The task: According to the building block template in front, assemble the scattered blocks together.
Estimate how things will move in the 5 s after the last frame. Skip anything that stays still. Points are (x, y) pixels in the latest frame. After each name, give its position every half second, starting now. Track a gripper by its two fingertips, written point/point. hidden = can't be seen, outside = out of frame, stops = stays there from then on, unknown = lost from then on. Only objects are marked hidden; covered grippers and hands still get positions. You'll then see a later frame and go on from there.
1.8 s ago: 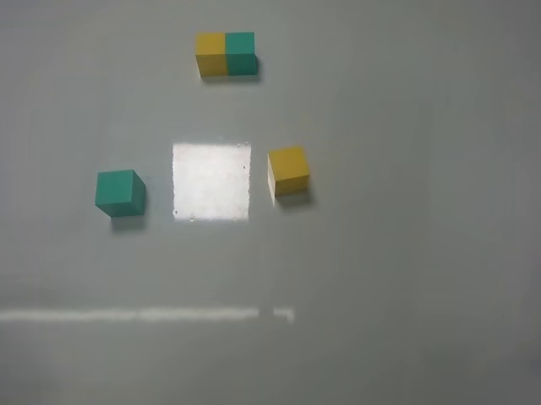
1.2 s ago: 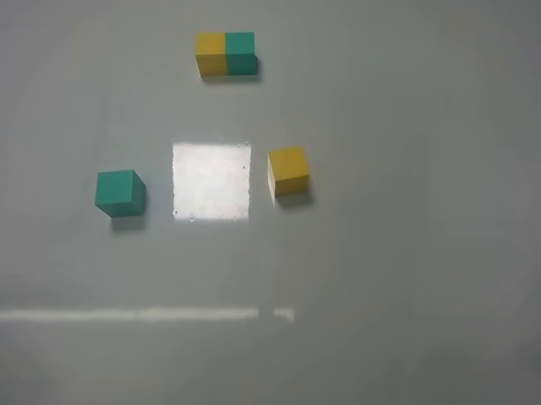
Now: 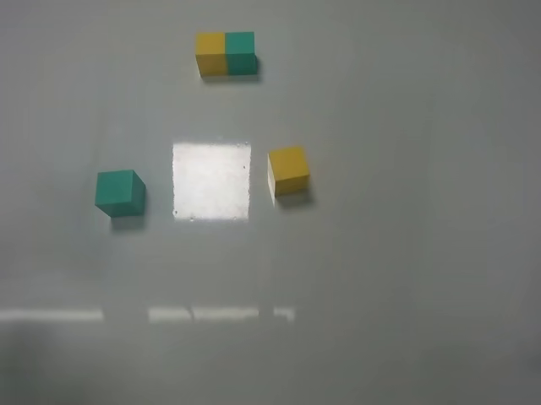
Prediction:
yellow cube: (289, 171) (289, 171) (289, 171) (289, 171) (289, 171) hidden hidden hidden hidden (161, 101) hidden
black robot gripper: outside outside (210, 193)/(192, 124) (284, 184)/(266, 123) (301, 180)/(284, 126) (312, 187)/(295, 137) (313, 192)/(297, 143) (308, 190)/(296, 150) (301, 166)/(290, 132) (212, 135)/(198, 89) outside

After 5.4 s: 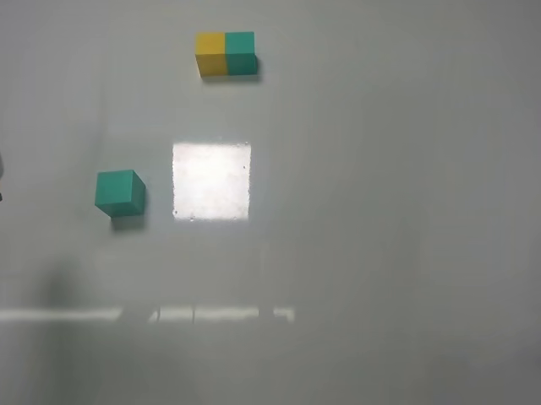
black robot gripper: outside outside outside (73, 219)/(71, 181) (85, 214)/(83, 177) (89, 217)/(87, 173) (91, 226)/(88, 166) (99, 223)/(92, 151) (111, 226)/(103, 157) (119, 227)/(111, 161) (120, 222)/(114, 168)

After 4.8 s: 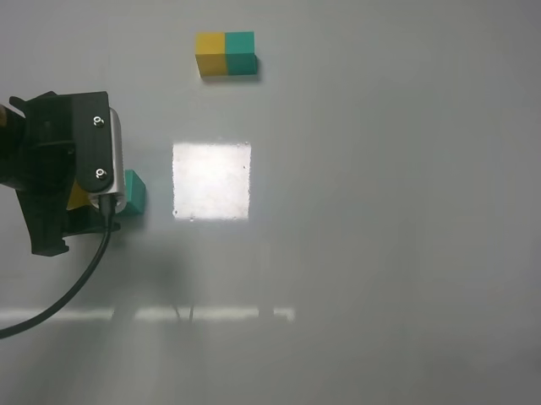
yellow cube: (89, 196) (89, 197) (89, 197) (109, 174) (145, 163) (180, 152) (178, 154) stops
teal cube: (121, 193) (120, 196) (120, 196) (143, 173) (180, 161) (215, 150) (213, 153) stops
black robot gripper: (120, 227)/(112, 161) (121, 216)/(116, 177) (121, 215)/(117, 178) (140, 194)/(135, 154) (176, 180)/(173, 143) (211, 166)/(209, 130) (208, 149)/(203, 99) (204, 132)/(197, 67) outside outside outside

